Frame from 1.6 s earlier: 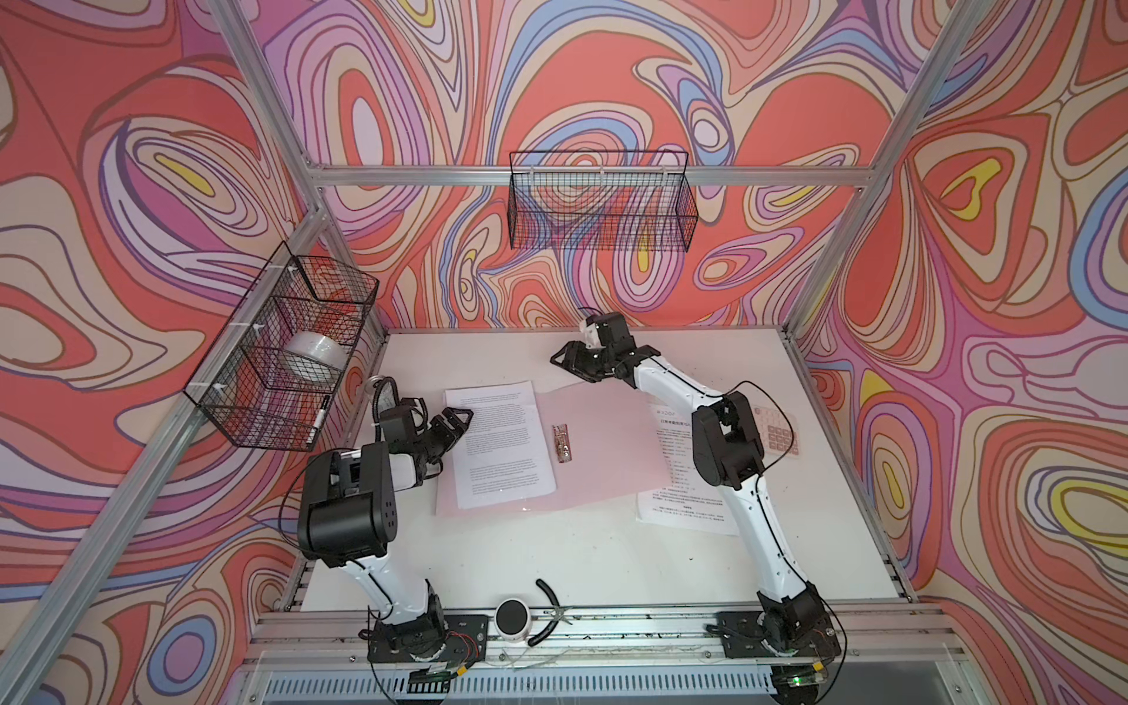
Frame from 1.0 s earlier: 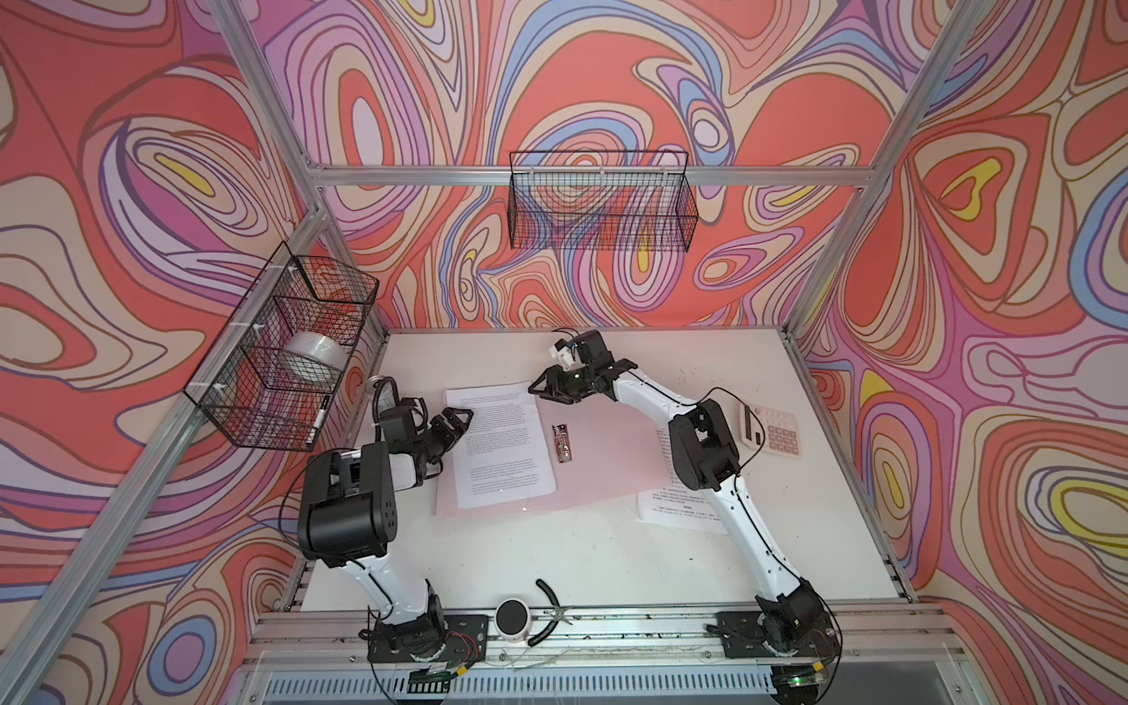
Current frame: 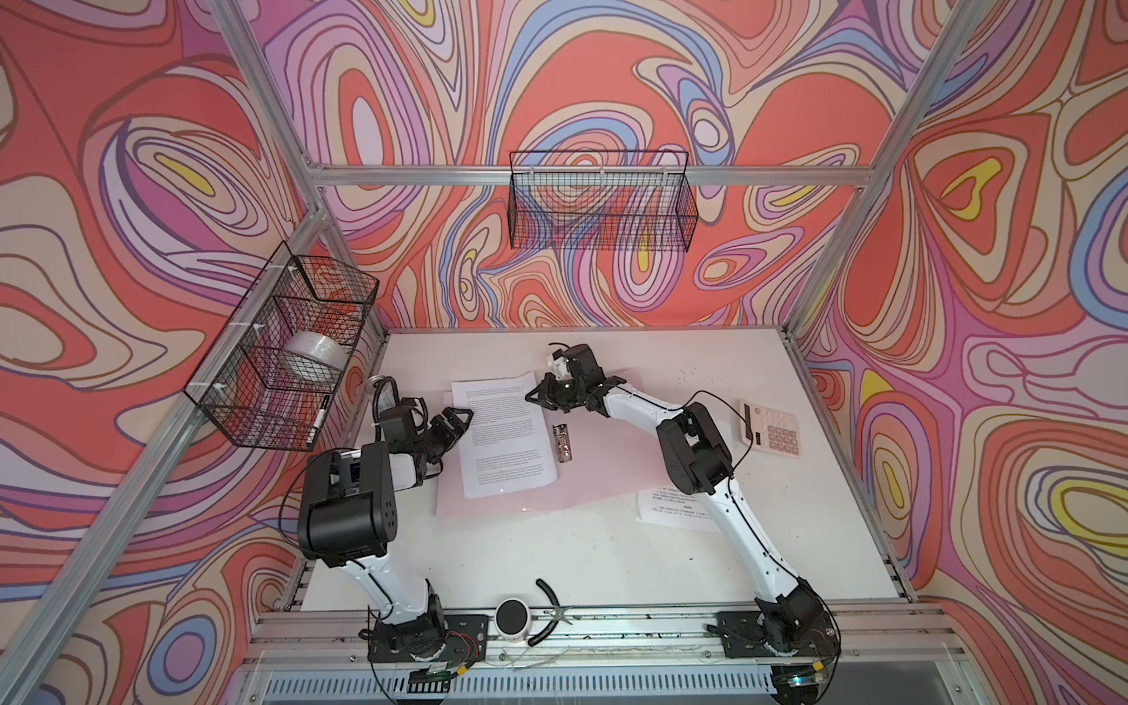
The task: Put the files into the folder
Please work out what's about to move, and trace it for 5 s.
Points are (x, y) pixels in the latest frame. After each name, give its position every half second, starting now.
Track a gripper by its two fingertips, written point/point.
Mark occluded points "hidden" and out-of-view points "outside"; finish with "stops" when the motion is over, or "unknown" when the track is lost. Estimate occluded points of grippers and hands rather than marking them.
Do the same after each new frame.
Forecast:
white printed paper sheet: (504, 435) (500, 437) (495, 438) (492, 440) (492, 447) (493, 454) (495, 458) (493, 456) stops
robot's right gripper: (527, 397)/(527, 397) (537, 390)/(538, 390) (525, 401)/(525, 401) (518, 403)/(518, 403) (514, 410)/(514, 410) (510, 417)/(510, 417) (504, 415)/(509, 417) (520, 426)/(531, 430) (528, 435)/(536, 439) (531, 443)/(534, 445) (534, 446)/(534, 446)

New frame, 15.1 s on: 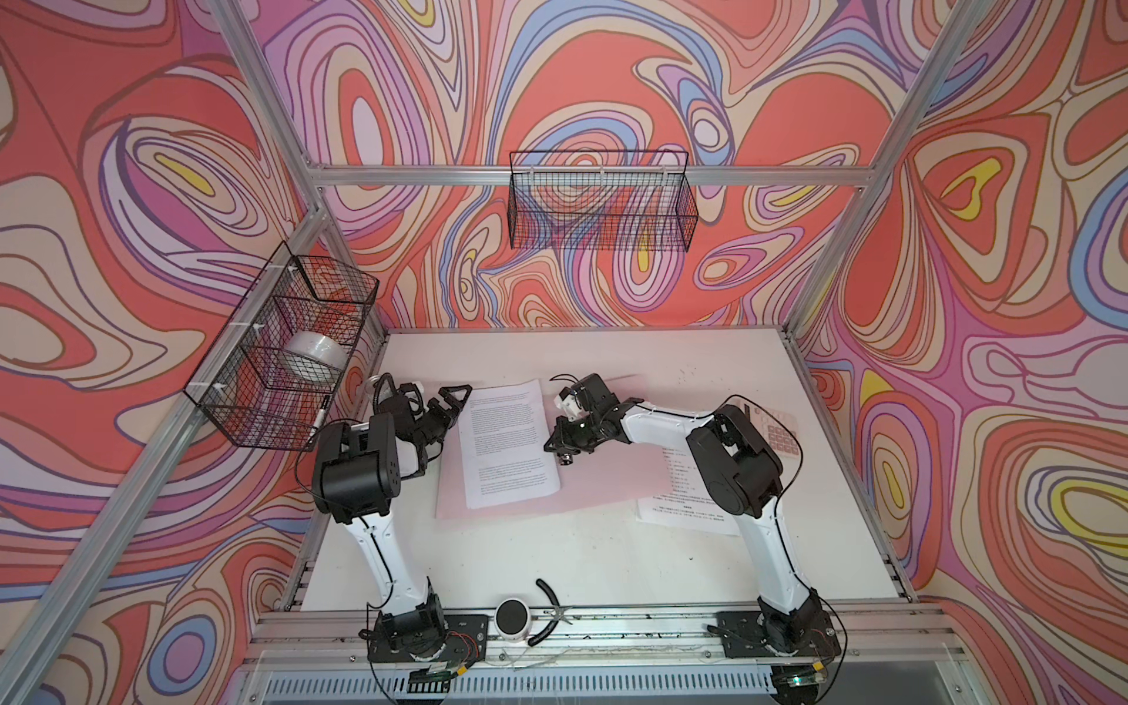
robot's left gripper: (460, 412)/(470, 388) (460, 412)/(470, 388) (460, 412)/(470, 388) (460, 412)/(470, 388) (459, 411)/(470, 388) (458, 411)/(469, 388) (460, 414)/(469, 390) (458, 422)/(470, 396) (452, 444)/(471, 417) (453, 469)/(473, 442) (460, 446)/(475, 421)
robot's right gripper: (545, 448)/(545, 448) (540, 456)/(540, 456) (528, 455)/(528, 455) (528, 467)/(528, 467) (527, 469)/(527, 469) (519, 474)/(519, 474) (514, 459)/(533, 469) (557, 438)/(579, 446) (595, 461)/(619, 466) (589, 461)/(608, 468) (553, 417)/(569, 422)

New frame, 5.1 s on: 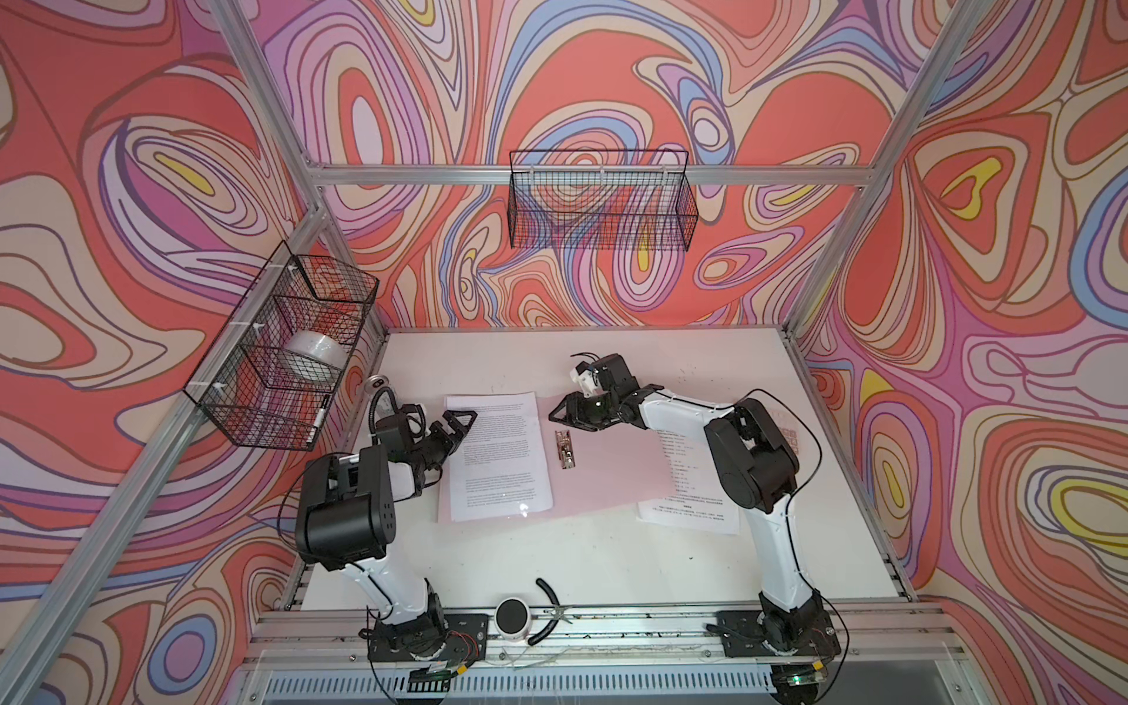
robot's right gripper: (550, 417)/(562, 421) (528, 414)/(539, 418) (526, 418)/(537, 422) (528, 421)/(528, 421) (537, 418)/(537, 418) (549, 415)/(549, 415) (537, 425)/(537, 425) (530, 427)/(530, 427) (524, 432)/(524, 432) (533, 425)/(549, 431) (542, 468)/(554, 470)

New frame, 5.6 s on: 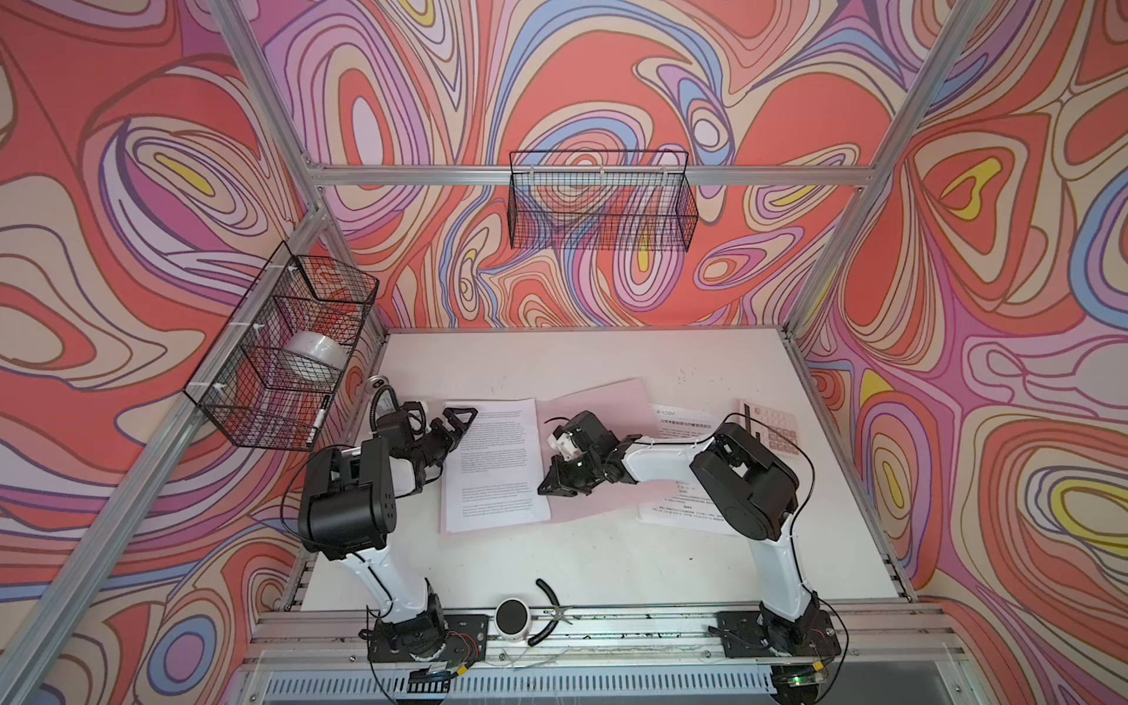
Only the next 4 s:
robot's left gripper: (462, 436)/(476, 412) (461, 436)/(475, 412) (461, 443)/(475, 419) (457, 455)/(473, 434) (451, 468)/(465, 451) (454, 467)/(455, 466) stops
robot's right gripper: (539, 492)/(539, 492) (532, 498)/(533, 499) (555, 472)/(568, 475) (590, 489)/(601, 493) (585, 489)/(594, 493) (585, 489)/(594, 493) (578, 461)/(584, 463) (569, 473)/(574, 475) (566, 475)/(566, 475)

